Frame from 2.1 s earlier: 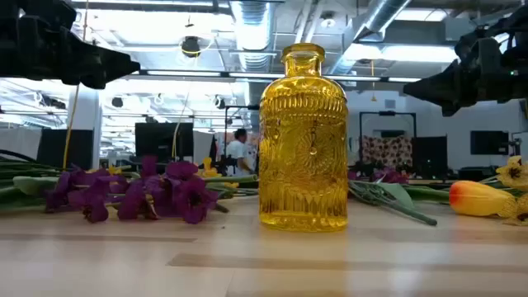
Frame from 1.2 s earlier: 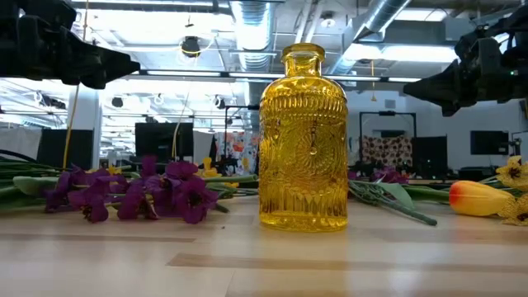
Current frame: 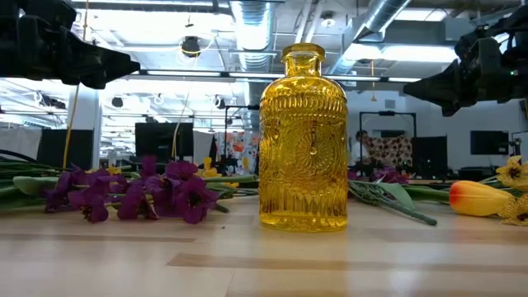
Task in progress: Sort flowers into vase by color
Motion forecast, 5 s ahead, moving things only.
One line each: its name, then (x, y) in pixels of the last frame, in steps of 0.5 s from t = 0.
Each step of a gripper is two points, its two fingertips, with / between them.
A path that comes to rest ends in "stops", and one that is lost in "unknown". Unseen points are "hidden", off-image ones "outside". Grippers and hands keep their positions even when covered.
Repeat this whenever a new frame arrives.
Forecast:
yellow daisy bunch: (169, 177) (169, 177) (169, 177) (169, 177) (169, 177) (169, 177) (169, 177) (169, 177) (170, 179) (173, 183) (185, 183)
robot's left gripper: (139, 68)/(130, 63) (140, 70)/(132, 63) (140, 73)/(133, 59) (148, 68)/(148, 49) (173, 48)/(179, 28) (184, 52)/(198, 33) (168, 106)/(190, 92) (169, 149)/(194, 140) (177, 179)/(204, 172) (183, 196)/(209, 191) (193, 194)/(202, 193)

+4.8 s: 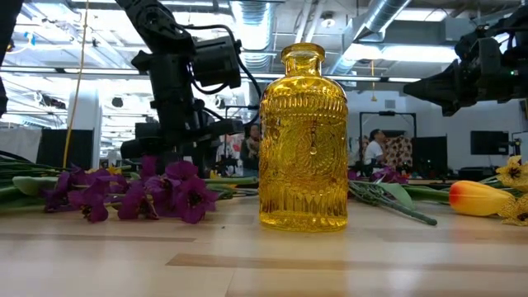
yellow daisy bunch: (176, 184) (200, 181) (215, 142) (230, 102) (243, 56) (256, 10) (273, 28) (287, 47) (298, 66) (305, 78) (305, 93)
robot's left gripper: (187, 195)/(205, 193) (205, 191)/(206, 191) (222, 160)/(223, 160) (220, 104)/(221, 104) (234, 56)/(235, 55) (257, 9)/(258, 9) (275, 31)/(276, 31) (278, 52)/(279, 52) (287, 76)/(287, 76) (291, 89)/(294, 88) (289, 90)/(298, 88)

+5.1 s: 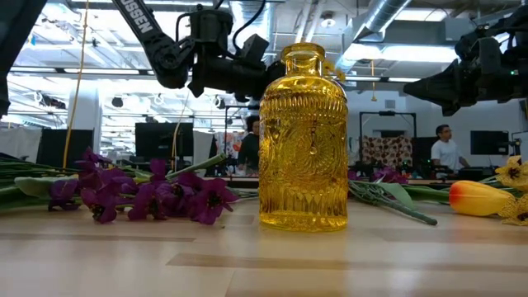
yellow daisy bunch: (488, 190) (488, 190) (488, 190) (488, 190) (488, 190) (488, 190) (488, 190) (488, 190) (488, 190) (492, 191) (498, 184)
robot's left gripper: (290, 89)/(299, 87) (281, 92)/(293, 93) (268, 82)/(279, 81) (243, 54)/(249, 49) (221, 51)/(226, 45) (219, 54)/(224, 48) (214, 61)/(218, 56) (211, 65)/(215, 60) stops
robot's right gripper: (404, 90)/(404, 91) (404, 90)/(404, 91) (404, 89)/(403, 92) (409, 72)/(404, 84) (421, 50)/(409, 66) (421, 62)/(406, 78) (424, 103)/(422, 120) (428, 136)/(443, 150) (441, 169)/(460, 177) (459, 196)/(478, 197) (477, 210)/(488, 208)

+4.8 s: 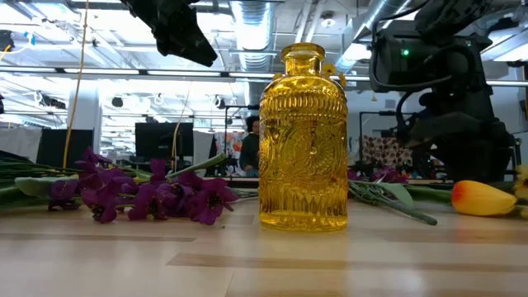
yellow daisy bunch: (497, 192) (501, 171) (505, 149) (503, 120) (490, 93) (458, 79) (407, 54) (376, 36) (361, 26) (347, 23) (328, 21)
orange-yellow tulip: (451, 196) (452, 196) (452, 195) (415, 188) (360, 185) (364, 194) (372, 193) stops
purple flower bunch: (380, 191) (373, 186) (367, 181) (360, 172) (358, 166) (362, 172) (367, 184) (370, 189) stops
robot's left gripper: (211, 65)/(215, 59) (211, 65)/(215, 59) (211, 64)/(215, 59) (217, 58)/(220, 49) (220, 54)/(222, 45) (220, 54)/(222, 45) (222, 52)/(224, 41) (258, 31)/(260, 14) (287, 34)/(291, 17) (289, 27)/(293, 9) (290, 23)/(294, 3)
robot's right gripper: (471, 207)/(488, 205) (486, 209)/(489, 209) (510, 167)/(510, 167) (495, 122)/(492, 123) (482, 105)/(479, 105) (435, 98)/(432, 97) (389, 71)/(387, 69) (357, 43)/(355, 41) (348, 35)/(346, 33) (340, 32)/(338, 30) (318, 26)/(316, 23)

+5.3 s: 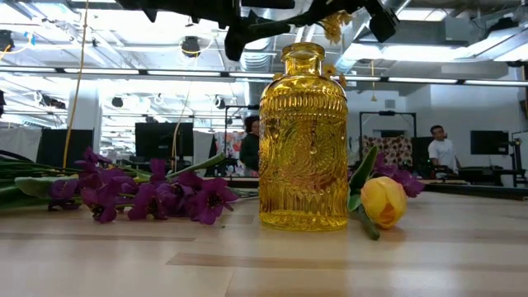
yellow daisy bunch: (314, 18) (310, 20) (307, 21) (306, 21) (304, 22) (302, 23) (295, 29) (286, 12) (287, 18) (287, 29) (278, 38)
robot's left gripper: (289, 28)/(293, 7) (288, 31)/(293, 10) (294, 40)/(299, 19) (304, 41)/(308, 24) (305, 35)/(305, 33) (303, 40)/(304, 37) (296, 51)/(298, 49) (291, 27)/(293, 25) (297, 23)/(298, 22) (297, 51)/(298, 51) (289, 47)/(290, 46)
robot's right gripper: (311, 22)/(309, 19) (310, 24)/(308, 22) (305, 26)/(303, 23) (305, 26)/(303, 23) (305, 26)/(301, 20) (308, 33)/(300, 10) (312, 15)/outside (357, 22)/(363, 15) (393, 63)/(408, 60) (395, 90)/(411, 91) (398, 99)/(413, 100)

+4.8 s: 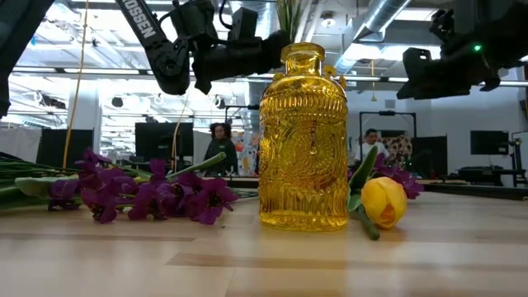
yellow daisy bunch: (285, 35) (267, 44) (280, 35) (290, 57) (296, 59) (302, 60) (304, 60) (299, 65) (291, 68) stops
robot's left gripper: (295, 48)/(296, 48) (277, 61)/(278, 61) (288, 51)/(289, 50) (297, 71)/(298, 71) (300, 76)/(302, 76) (298, 81)/(300, 81) (298, 82)/(301, 82) (287, 85)/(299, 84) (275, 84)/(291, 84) (266, 81)/(282, 84) (239, 68)/(251, 72)

